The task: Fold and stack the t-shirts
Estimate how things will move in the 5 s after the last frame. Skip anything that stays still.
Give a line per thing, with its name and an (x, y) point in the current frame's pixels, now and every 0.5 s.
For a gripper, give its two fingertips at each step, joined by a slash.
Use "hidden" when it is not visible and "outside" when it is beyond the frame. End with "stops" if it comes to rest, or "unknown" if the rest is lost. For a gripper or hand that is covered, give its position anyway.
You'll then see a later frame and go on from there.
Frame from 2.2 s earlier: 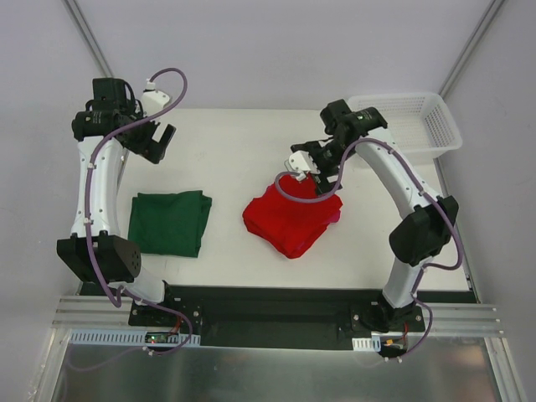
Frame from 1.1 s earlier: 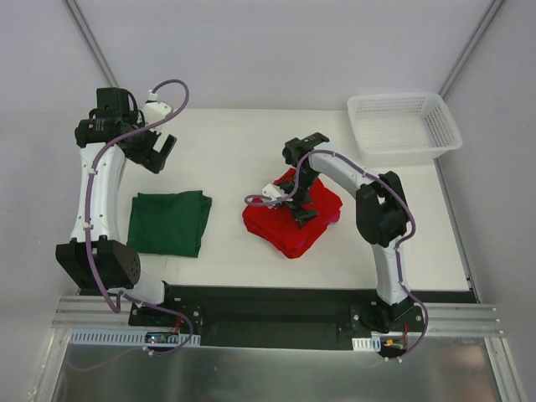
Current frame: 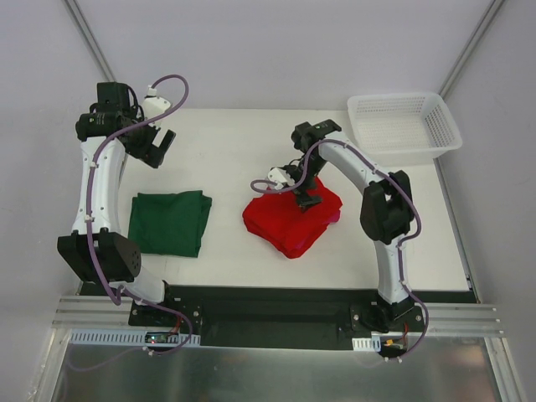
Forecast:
folded red and pink t-shirt stack: (292, 214) (292, 214) (292, 214) (287, 212) (284, 209) (286, 210) (286, 211) (286, 211) (286, 211) (283, 209) (273, 201)
robot's right gripper: (302, 212)/(285, 192) (303, 222)/(286, 202) (299, 224)/(283, 204) (293, 220)/(275, 201) (296, 214)/(279, 196) (293, 216)/(283, 196) (289, 220)/(284, 198) (282, 222)/(284, 201) (276, 220)/(284, 202) (275, 219)/(282, 200) (265, 208)/(269, 185)

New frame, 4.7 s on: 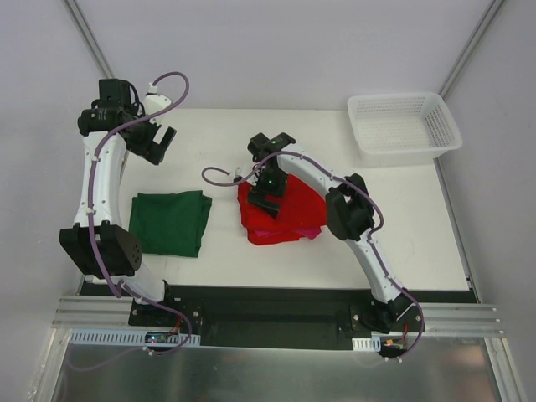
folded red and pink t-shirt stack: (282, 209) (268, 197) (269, 194) (270, 191) (271, 191) (272, 190) (271, 183) stops
robot's right gripper: (274, 217)/(279, 196) (261, 201)/(265, 178) (261, 192)/(268, 169) (262, 197)/(273, 176) (263, 200)/(276, 180) (264, 196)/(277, 177) (264, 186)/(276, 166) (264, 179)/(275, 158) (267, 182)/(278, 160) (267, 185)/(279, 163) (260, 191)/(274, 172)

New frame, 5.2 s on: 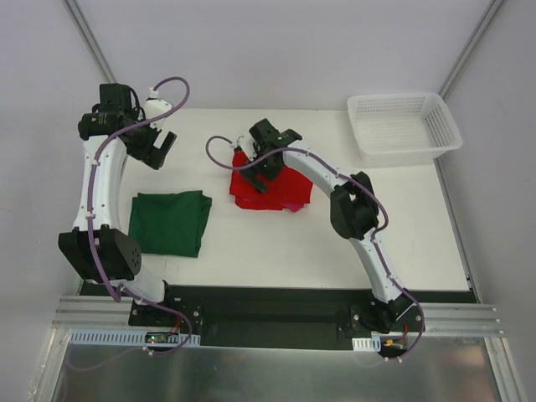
folded green t-shirt: (168, 223) (168, 223) (168, 223) (168, 223) (168, 223) (169, 223) (179, 225) (187, 230) (196, 232) (205, 237) (217, 246)
robot's left gripper: (135, 147)/(162, 163) (136, 150)/(163, 166) (124, 189)/(154, 196) (139, 224)/(168, 228) (140, 213)/(169, 216) (159, 214)/(185, 217) (173, 215)/(198, 221) (177, 220)/(204, 224) (194, 223)/(220, 229) (197, 227)/(222, 231) (211, 236)/(238, 243)
robot's right gripper: (260, 191)/(274, 172) (263, 185)/(276, 163) (243, 188)/(258, 173) (244, 187)/(258, 173) (258, 193)/(268, 174) (278, 201)/(288, 182) (277, 194)/(288, 174) (277, 192)/(288, 171) stops

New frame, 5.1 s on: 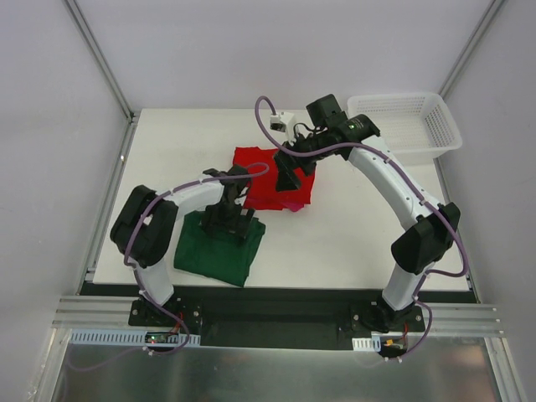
folded red and pink t-shirt stack: (272, 179) (272, 179) (272, 179) (273, 178) (273, 173) (274, 167) stops
folded green t-shirt: (219, 248) (245, 250) (261, 242) (264, 237) (264, 232) (266, 225) (272, 224) stops
robot's left gripper: (213, 236)/(240, 244) (241, 239)/(267, 248) (257, 229)/(283, 237) (259, 222)/(287, 227) (258, 215)/(285, 218) (260, 208)/(287, 209) (271, 209)/(297, 209) (240, 196)/(267, 194) (215, 209)/(233, 201) (226, 220)/(237, 211) (228, 220)/(239, 210)
robot's right gripper: (277, 189)/(288, 170) (285, 188)/(298, 169) (289, 186)/(303, 166) (290, 190)/(303, 170) (285, 195)/(295, 174) (284, 195)/(295, 174) (285, 196)/(295, 175) (300, 193)/(316, 174) (318, 234)/(333, 238) (317, 222)/(324, 229) (319, 219)/(324, 227)

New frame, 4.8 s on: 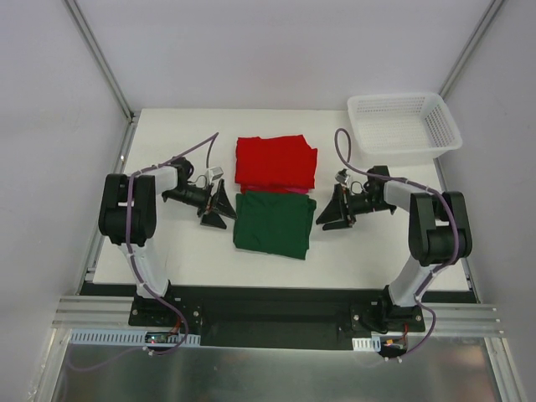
robot's left gripper: (227, 225)/(238, 215) (231, 220)/(241, 209) (232, 218)/(242, 207) (236, 217)/(245, 206) (238, 215)/(246, 204) (239, 215)/(247, 204) (240, 220)/(247, 207) (239, 218)/(246, 207) (238, 221)/(245, 210) (236, 228)/(244, 217) (237, 232)/(247, 223)
robot's right gripper: (317, 221)/(323, 227) (322, 213)/(327, 223) (319, 208)/(323, 221) (310, 213)/(314, 225) (305, 213)/(310, 225) (301, 221)/(307, 233) (304, 223)/(307, 235) (306, 218)/(308, 230) (312, 223)/(317, 235) (307, 215)/(313, 228) (301, 213)/(308, 226)

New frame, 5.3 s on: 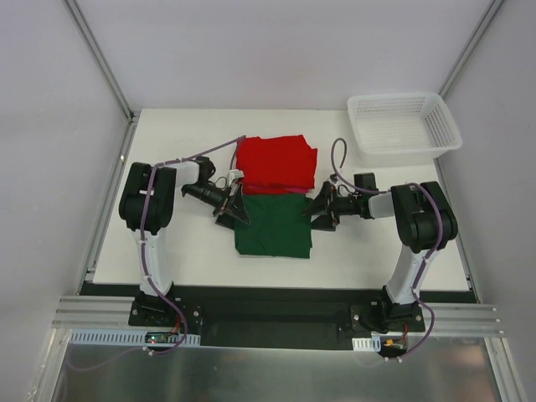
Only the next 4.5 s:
folded green t-shirt: (274, 225) (274, 225) (274, 225) (274, 225) (274, 225) (274, 223) (274, 215) (276, 200) (277, 187) (278, 176)
robot's left gripper: (240, 228)/(250, 221) (240, 227)/(251, 220) (241, 225)/(251, 218) (245, 222)/(246, 222) (245, 222)/(246, 222) (247, 219)/(247, 219) (245, 215)/(245, 215) (243, 199)/(243, 199) (245, 180)/(245, 180) (245, 175)/(246, 175)
robot's right gripper: (301, 214)/(307, 226) (299, 216)/(305, 227) (299, 222)/(304, 229) (300, 227)/(301, 228) (300, 227)/(300, 227) (300, 225)/(300, 225) (302, 219)/(302, 219) (302, 198)/(302, 198) (308, 184)/(308, 184) (310, 183)/(310, 183)

